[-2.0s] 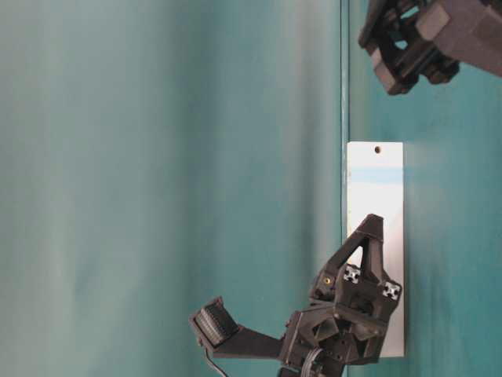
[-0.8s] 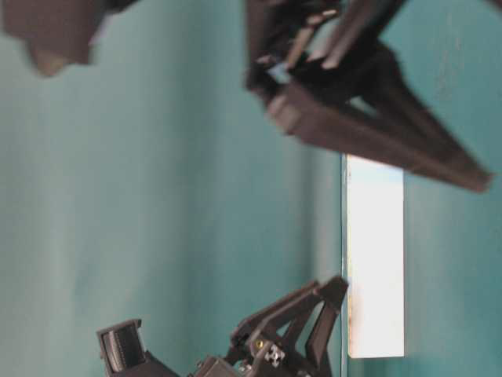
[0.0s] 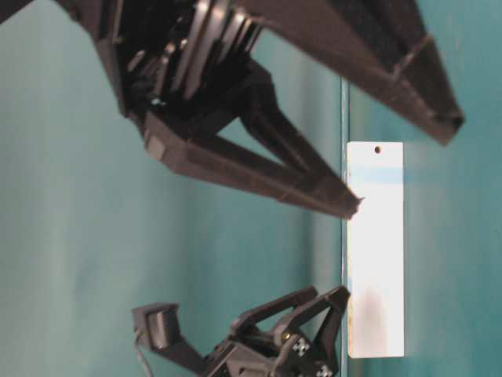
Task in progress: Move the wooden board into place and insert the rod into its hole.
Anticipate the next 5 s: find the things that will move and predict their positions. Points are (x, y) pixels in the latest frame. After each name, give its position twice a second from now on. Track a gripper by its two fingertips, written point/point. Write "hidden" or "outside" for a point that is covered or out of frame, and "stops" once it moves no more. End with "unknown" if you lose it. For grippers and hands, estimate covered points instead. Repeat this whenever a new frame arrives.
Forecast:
white wooden board: (375, 249) (375, 249) (375, 249) (369, 241) (364, 232) (338, 192) (359, 112) (413, 52) (453, 43) (471, 43) (471, 43)
left gripper: (345, 288)/(315, 288) (385, 277)/(349, 279) (407, 275)/(363, 279) (398, 264)/(364, 268) (388, 252)/(364, 258) (366, 211)/(345, 219) (391, 120)/(368, 133) (445, 32)/(420, 46) (485, 0)/(464, 8) (500, 0)/(486, 5) (500, 0)/(482, 1)
right gripper: (355, 210)/(454, 133) (327, 223)/(417, 151) (329, 213)/(416, 143) (292, 206)/(366, 136) (254, 199)/(316, 129) (137, 181)/(156, 114) (70, 160)/(69, 90) (66, 150)/(64, 78) (74, 148)/(73, 74) (80, 146)/(81, 70) (83, 145)/(86, 67)

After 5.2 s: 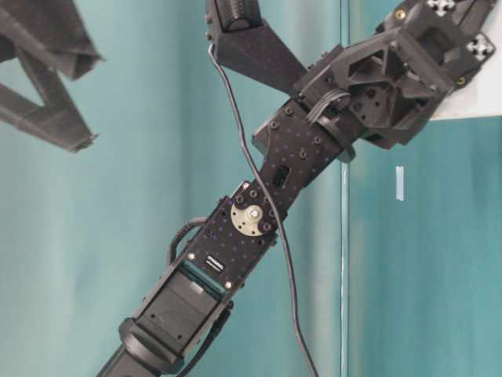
left gripper: (500, 0)/(481, 0) (500, 0)/(471, 0) (499, 25)/(444, 42) (500, 57)/(458, 81) (500, 89)/(473, 119) stops
right gripper: (85, 145)/(88, 66) (100, 139)/(108, 60) (97, 134)/(104, 53) (236, 132)/(275, 63) (377, 130)/(451, 74) outside outside outside outside outside outside

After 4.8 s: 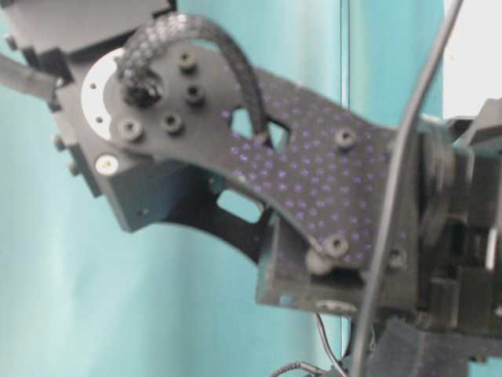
short wooden rod: hidden hidden hidden (499, 295) (371, 243) (242, 190) (213, 135) (251, 80) (288, 25) (366, 57) (415, 67)
left gripper: (500, 90)/(474, 120) (500, 90)/(474, 120) (500, 90)/(474, 120) (500, 90)/(474, 120) (500, 90)/(474, 120) (500, 90)/(474, 120) (500, 81)/(471, 112) (500, 66)/(467, 98) (500, 51)/(464, 85) (500, 48)/(473, 78) (500, 46)/(477, 75)
right gripper: outside outside outside (482, 318)/(500, 338) (351, 267)/(365, 275) (218, 215)/(227, 211) (189, 159)/(196, 151) (227, 100)/(235, 92) (266, 42)/(274, 33) (341, 73)/(353, 65) (389, 85)/(402, 76)

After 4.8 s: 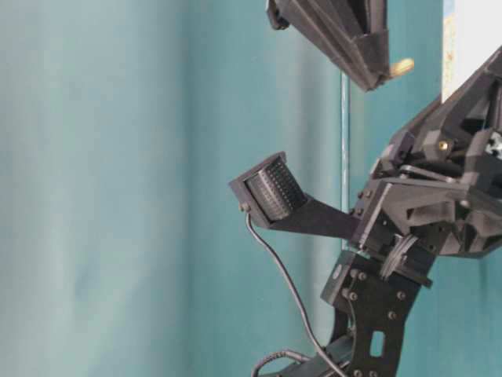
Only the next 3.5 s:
short wooden rod: (398, 69) (437, 65) (442, 65) (448, 62) (453, 59) (454, 57) stops
right gripper: (373, 86)/(385, 77) (410, 84)/(424, 75) (415, 86)/(430, 75) (425, 79)/(440, 69) (431, 74)/(447, 62) (418, 72)/(439, 57) (404, 70)/(430, 53) (395, 69)/(424, 50)

